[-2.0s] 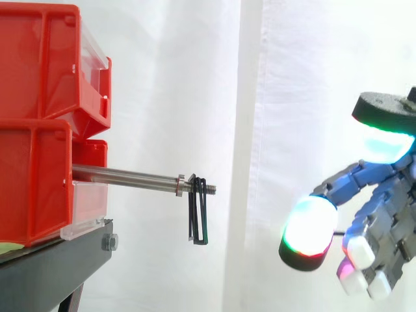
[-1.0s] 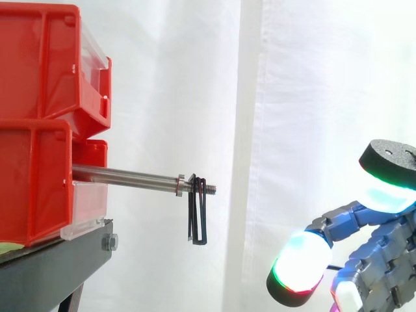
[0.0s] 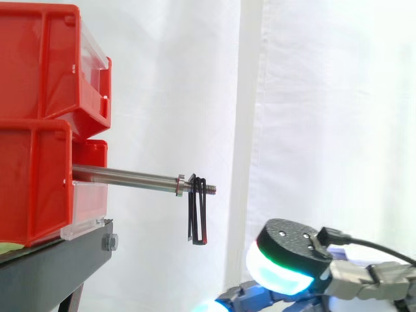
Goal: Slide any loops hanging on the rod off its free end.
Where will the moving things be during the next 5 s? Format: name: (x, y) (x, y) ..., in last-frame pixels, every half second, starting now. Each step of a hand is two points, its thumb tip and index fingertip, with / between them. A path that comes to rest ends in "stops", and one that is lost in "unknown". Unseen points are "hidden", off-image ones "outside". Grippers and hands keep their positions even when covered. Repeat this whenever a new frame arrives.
black square loop: (192, 207) (192, 207) (192, 207) (192, 207) (192, 207) (193, 207) (193, 204) (191, 194) (184, 201) (180, 207) (197, 204)
black square loop: (198, 211) (198, 211) (197, 211) (196, 211) (196, 211) (197, 211) (197, 211) (197, 211) (193, 210) (194, 217) (213, 214)
black square loop: (202, 211) (202, 211) (201, 211) (201, 211) (201, 211) (201, 211) (201, 211) (202, 211) (198, 211) (199, 217) (218, 214)
robot hand with glowing fingertips: (256, 268)/(192, 311) (234, 242)/(162, 302) (224, 239)/(158, 297) (215, 236)/(154, 291) (209, 230)/(154, 283) (211, 221)/(157, 272) (212, 212)/(161, 260) (207, 208)/(167, 246) (202, 221)/(168, 255) (203, 233)/(175, 269) (226, 226)/(201, 263)

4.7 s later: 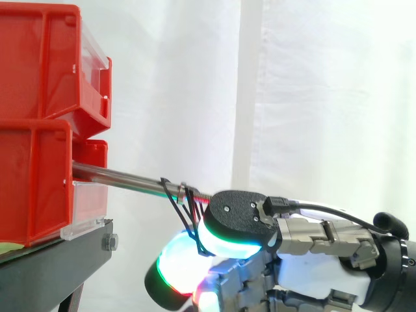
black square loop: (179, 209) (209, 201) (239, 211) (260, 222) (263, 205) (264, 204) (271, 215) (268, 233) hidden hidden hidden
black square loop: (196, 221) (224, 209) (253, 213) (274, 220) (283, 206) (290, 206) (297, 207) (296, 214) (299, 214) (300, 213) (299, 207)
black square loop: (201, 222) (229, 208) (256, 210) (276, 216) (286, 203) (293, 202) (300, 203) (300, 210) (302, 209) (302, 208) (301, 204)
robot hand with glowing fingertips: (205, 237)/(180, 276) (240, 219)/(215, 254) (271, 207)/(251, 248) (289, 203)/(275, 248) (294, 197)/(281, 234) (298, 195)/(284, 230) (300, 186)/(286, 225) (301, 196)/(285, 229) (298, 193)/(286, 226) (295, 188)/(286, 225) (291, 185)/(285, 224)

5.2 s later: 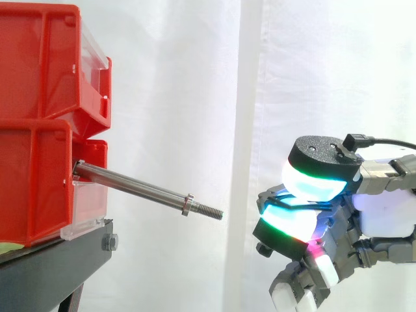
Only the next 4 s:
black square loop: (299, 203) (297, 208) (317, 256) (331, 282) (341, 293) (350, 304) hidden hidden hidden
black square loop: (301, 201) (299, 206) (297, 215) (302, 223) (311, 231) (320, 238) (324, 241) stops
robot hand with glowing fingertips: (289, 184)/(285, 224) (290, 194)/(282, 231) (293, 197)/(283, 231) (298, 202)/(289, 236) (306, 208)/(299, 245) (314, 215)/(308, 253) (317, 217)/(312, 256) stops

